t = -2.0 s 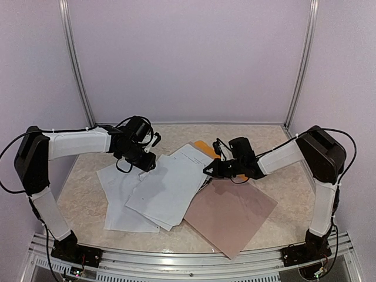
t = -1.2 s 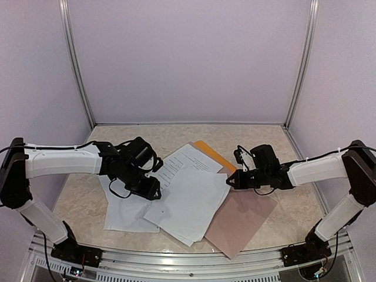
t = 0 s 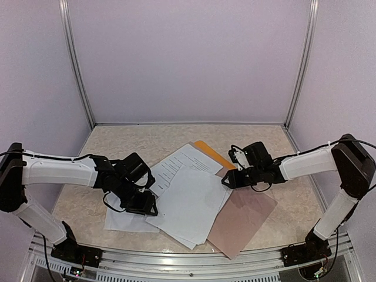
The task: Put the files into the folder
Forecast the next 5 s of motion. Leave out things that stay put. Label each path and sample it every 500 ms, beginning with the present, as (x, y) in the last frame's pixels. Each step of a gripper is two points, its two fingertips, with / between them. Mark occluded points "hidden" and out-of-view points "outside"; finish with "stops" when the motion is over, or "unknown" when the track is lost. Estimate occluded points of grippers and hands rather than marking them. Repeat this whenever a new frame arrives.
robot's left gripper: (146, 213)/(157, 214) (143, 211)/(155, 212) (142, 210)/(154, 211) (142, 210)/(153, 211) (142, 209)/(154, 210) (143, 207)/(155, 209) (143, 204)/(155, 206) (145, 207)/(155, 209) (146, 216)/(154, 217) (148, 218)/(153, 218) (149, 217)/(150, 217)
robot's right gripper: (223, 181)/(231, 180) (224, 181)/(233, 180) (224, 178)/(229, 178) (225, 179)/(227, 179) (228, 177)/(228, 177) (233, 182)/(233, 182) (233, 181)/(233, 181) stops

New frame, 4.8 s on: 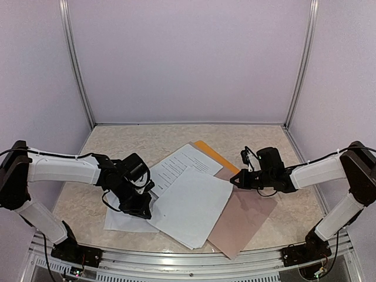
robot's left gripper: (149, 217)/(150, 217) (148, 217)/(148, 217) (149, 211)/(149, 211) (147, 211)/(148, 211) (145, 208)/(150, 208) (139, 206)/(150, 207) (139, 199)/(154, 201) (139, 198)/(154, 201) (140, 197)/(155, 200) stops
robot's right gripper: (230, 180)/(231, 180) (231, 181)/(231, 181) (231, 182)/(231, 182) (230, 182)/(231, 182) (230, 183)/(231, 183) (230, 180)/(236, 180) (231, 188)/(240, 188) (227, 189)/(235, 190) (224, 188)/(230, 190) (225, 190)/(230, 191) (229, 190)/(235, 191)

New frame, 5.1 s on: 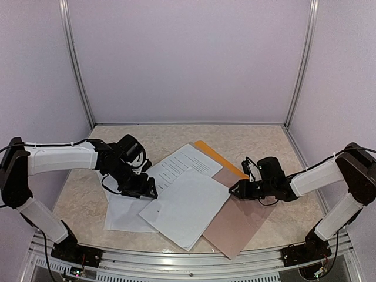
stack of white papers: (186, 207) (186, 207) (185, 207) (185, 206) (186, 206) (187, 211) (187, 212) (187, 213) (188, 213) (189, 215) (191, 216)
robot's left gripper: (141, 196)/(157, 197) (153, 201)/(165, 198) (159, 203)/(164, 202) (161, 201)/(161, 201) (164, 195)/(164, 195) (163, 199)/(163, 199) (164, 200)/(164, 200) (165, 200)/(165, 200) (165, 201)/(165, 201) (168, 201)/(168, 201) (169, 203)/(169, 203)
robot's right gripper: (229, 191)/(235, 192) (228, 192)/(233, 193) (227, 192)/(233, 193) (226, 193)/(232, 193) (229, 190)/(237, 190) (237, 188)/(251, 185) (237, 198)/(251, 192) (236, 199)/(250, 192) (239, 198)/(248, 194) (240, 199)/(247, 196) (240, 218)/(257, 210)

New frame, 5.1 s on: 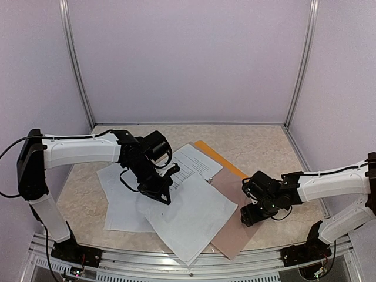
robot's right gripper: (242, 220)/(258, 214) (249, 220)/(260, 216) (248, 224)/(262, 219) (250, 227)/(263, 222) (252, 224)/(259, 222) (256, 223)/(259, 222) (248, 217)/(260, 213) (241, 219)/(258, 209) (241, 218)/(256, 211) (243, 214)/(251, 211) (248, 213)/(251, 212)

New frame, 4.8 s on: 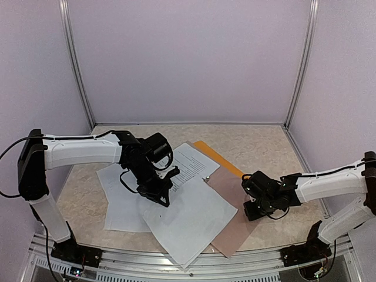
stack of white papers: (190, 219) (190, 219) (190, 219) (190, 219) (190, 219) (189, 217) (191, 212) (196, 210) (202, 210) (207, 212) (208, 213)
printed white sheet: (179, 175) (179, 175) (179, 175) (179, 175) (179, 175) (177, 175) (175, 176) (174, 177) (173, 178) stops
robot's left gripper: (168, 206)/(168, 206) (168, 206)/(168, 206) (168, 206)/(168, 206) (168, 206)/(168, 206) (168, 206)/(168, 206) (167, 204)/(167, 204) (170, 194)/(170, 194) (174, 197)/(174, 197) (184, 196)/(184, 196) (191, 198)/(191, 198) (188, 200)/(188, 200)
robot's right gripper: (247, 213)/(250, 212) (238, 202)/(259, 195) (236, 189)/(256, 181) (230, 189)/(249, 181) (233, 186)/(246, 180) (234, 184)/(244, 180) (233, 183)/(242, 180) (232, 183)/(240, 181) (232, 184)/(240, 182) (232, 186)/(242, 183) (230, 187)/(245, 183)

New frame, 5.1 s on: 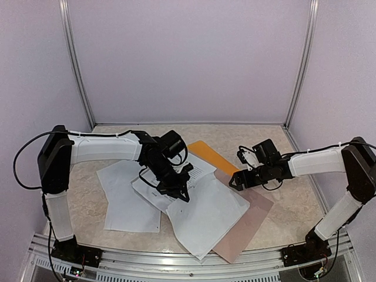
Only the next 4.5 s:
stack of white papers: (207, 214) (207, 215) (210, 215) (214, 215) (216, 216) (219, 217) (222, 217) (225, 216) (223, 218) (223, 220)
robot's left gripper: (188, 201)/(188, 201) (188, 202)/(188, 202) (191, 202)/(191, 202) (197, 201)/(197, 201) (198, 201)/(198, 201) (198, 205)/(198, 205) (198, 209)/(198, 209) (205, 206)/(205, 206) (200, 209)/(200, 209) (202, 210)/(202, 210)
robot's right gripper: (229, 184)/(246, 180) (235, 189)/(253, 186) (233, 188)/(249, 186) stops

